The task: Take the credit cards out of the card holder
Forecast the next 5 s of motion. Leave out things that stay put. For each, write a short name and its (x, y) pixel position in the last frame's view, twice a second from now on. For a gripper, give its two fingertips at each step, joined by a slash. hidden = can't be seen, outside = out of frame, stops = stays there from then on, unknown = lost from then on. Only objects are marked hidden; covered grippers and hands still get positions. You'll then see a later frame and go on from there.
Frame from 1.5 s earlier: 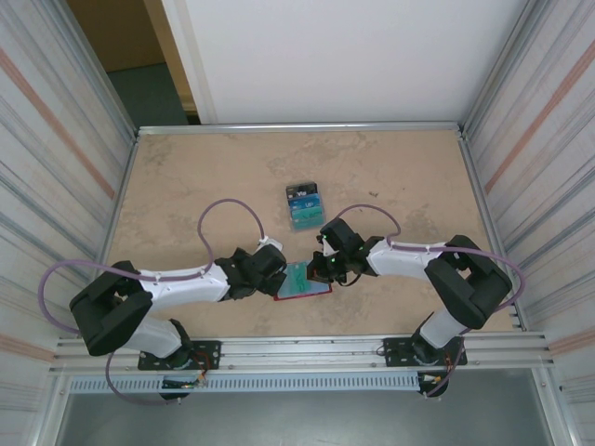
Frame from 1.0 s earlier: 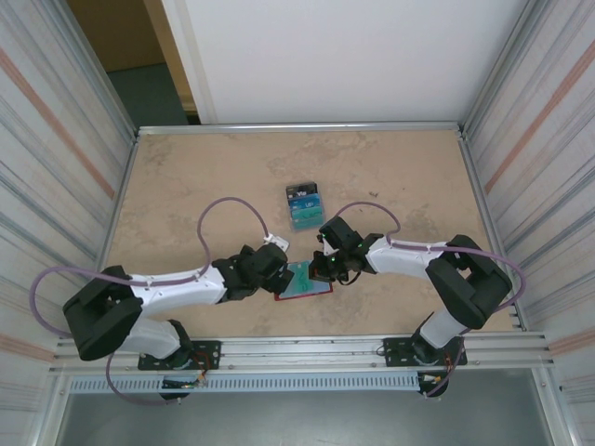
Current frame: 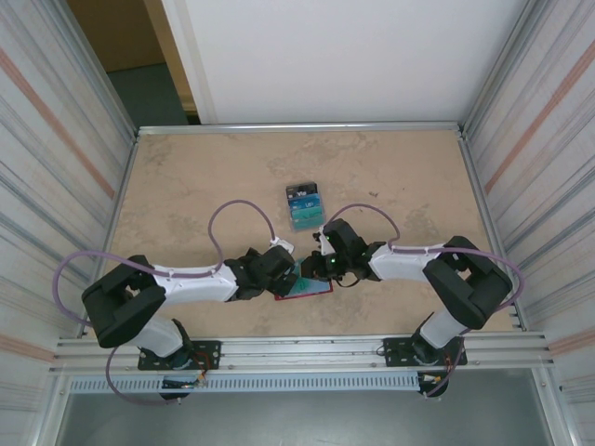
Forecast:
teal credit card: (299, 276) (303, 268) (306, 259) (308, 254) (307, 258) (305, 263) (296, 255) (297, 248) (300, 251) (303, 254) (306, 251)
robot's left gripper: (262, 259)/(289, 276) (260, 258)/(288, 275) (255, 250)/(285, 266) (252, 223)/(280, 241) (281, 233)/(290, 261) (299, 261)/(299, 261) (288, 257)/(288, 257) (287, 251)/(287, 251) (293, 254)/(293, 254) (272, 232)/(280, 253) (291, 237)/(297, 256)
robot's right gripper: (301, 271)/(304, 272) (308, 270)/(308, 270) (315, 259)/(315, 259) (310, 248)/(310, 248) (305, 253)/(305, 253) (308, 260)/(308, 260) (318, 256)/(327, 238) (313, 258)/(318, 238) (309, 250)/(309, 250) (312, 253)/(312, 252) (311, 257)/(311, 257)

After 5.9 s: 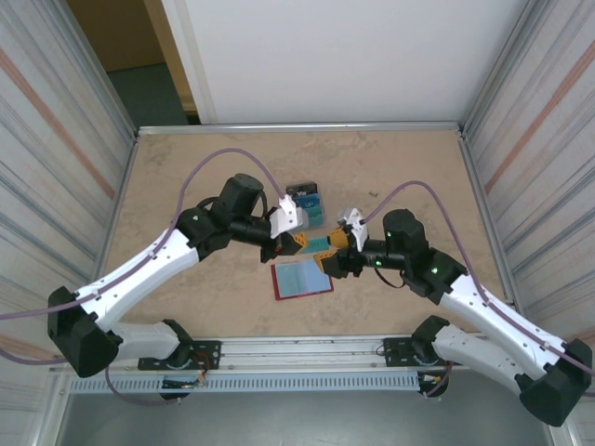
teal credit card: (312, 245) (311, 219) (309, 213) stops
robot's left gripper: (307, 245)/(307, 245) (309, 219)/(309, 219) (309, 211)/(309, 211) (308, 206)/(308, 206) (308, 210)/(308, 210) (308, 208)/(309, 211) (307, 204)/(309, 210) (272, 192)/(292, 217) (207, 229)/(240, 232) (198, 242)/(230, 240) (200, 245)/(232, 242)
robot's right gripper: (316, 255)/(325, 238) (339, 230)/(370, 214) (349, 224)/(383, 215) (352, 223)/(386, 216) (352, 223)/(386, 217) (352, 223)/(386, 217) (351, 224)/(384, 218) (336, 235)/(368, 233) (298, 263)/(314, 258) (285, 278)/(293, 274) (279, 287)/(293, 281)

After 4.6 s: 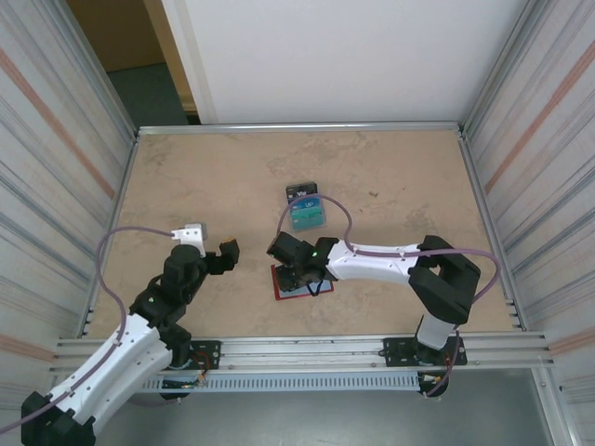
red card holder: (302, 278) (302, 278) (302, 278) (303, 278) (304, 278) (305, 277) (308, 276) (310, 274) stops
teal credit card: (288, 280) hidden hidden hidden hidden hidden hidden (296, 275) (297, 276) stops
robot's left gripper: (199, 243)/(231, 241) (201, 245)/(233, 243) (202, 245)/(234, 243) (203, 243)/(235, 241) (204, 242)/(236, 241) (204, 240)/(236, 239) (210, 238)/(243, 241) (218, 234)/(252, 241) (238, 232)/(269, 246) (264, 236)/(291, 255) (270, 243)/(297, 262)
robot's right gripper: (283, 280)/(292, 276) (280, 288)/(294, 282) (279, 290)/(295, 283) (281, 289)/(295, 283) (281, 290)/(295, 283) (286, 287)/(295, 282) (295, 280)/(302, 277) (302, 275)/(311, 271) (315, 272)/(324, 268) (325, 269)/(335, 266) (332, 259)/(344, 257)

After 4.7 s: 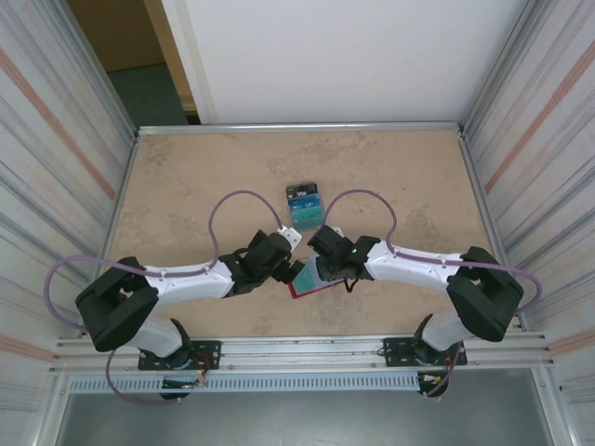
robot's left gripper: (272, 239)/(297, 259) (268, 247)/(295, 265) (261, 245)/(288, 263) (257, 243)/(285, 261) (255, 252)/(282, 270) stops
robot's right gripper: (325, 266)/(336, 263) (329, 256)/(341, 255) (310, 265)/(320, 265) (302, 268)/(310, 269) (298, 268)/(305, 268) (300, 270)/(307, 270) (300, 271)/(307, 272) (301, 272)/(304, 272) (303, 271)/(303, 271) (305, 271)/(305, 271) (308, 271)/(308, 271)

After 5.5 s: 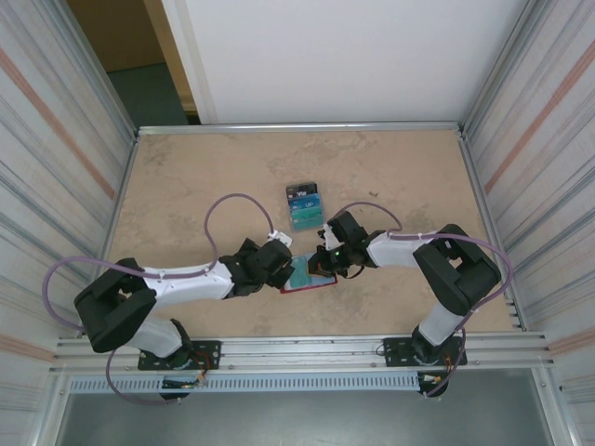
teal credit card: (299, 272) (299, 272) (301, 272) (302, 271) (303, 271) (304, 270) (306, 269) (307, 269) (309, 269) (313, 268) (315, 267)
robot's left gripper: (257, 247)/(285, 265) (263, 247)/(290, 266) (264, 247)/(290, 266) (263, 247)/(289, 266) (263, 247)/(289, 266) (266, 245)/(293, 263) (269, 247)/(295, 266) (269, 247)/(295, 266) (268, 247)/(294, 266) (268, 246)/(294, 265) (268, 242)/(293, 262)
robot's right gripper: (309, 271)/(309, 271) (309, 270)/(309, 271) (309, 269)/(309, 269) (311, 269)/(311, 269) (313, 268)/(313, 268) (313, 268)/(314, 268) (315, 268)/(316, 268) (315, 267)/(316, 267) (317, 267)/(317, 267) (323, 266)/(323, 266) (325, 265)/(325, 265)

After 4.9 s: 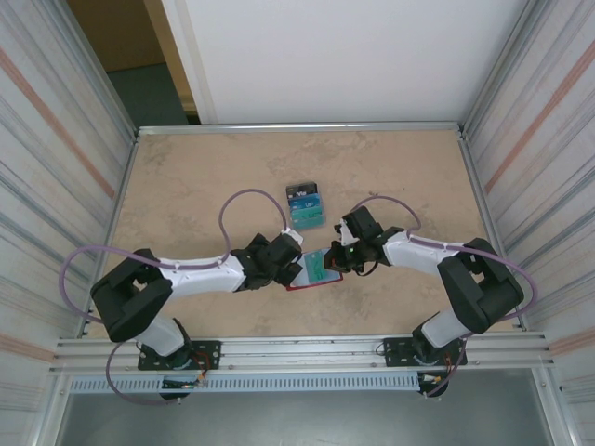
teal credit card: (315, 267) (315, 267) (316, 267) (316, 266) (315, 266) (314, 264) (310, 260) (304, 258) (294, 262) (296, 265) (291, 252)
robot's left gripper: (267, 243)/(292, 263) (279, 240)/(304, 261) (279, 243)/(304, 263) (279, 243)/(304, 263) (279, 243)/(304, 263) (277, 242)/(302, 263) (268, 230)/(297, 249) (263, 225)/(281, 245) (294, 260)/(295, 265) (288, 262)/(288, 262) (277, 242)/(277, 242)
robot's right gripper: (325, 265)/(325, 265) (324, 264)/(324, 264) (326, 264)/(326, 264) (325, 263)/(327, 263) (319, 261)/(323, 262) (322, 263)/(322, 263) (325, 253)/(325, 253) (310, 256)/(310, 256) (299, 262)/(300, 262) (305, 259)/(314, 243) (303, 245)/(313, 228)

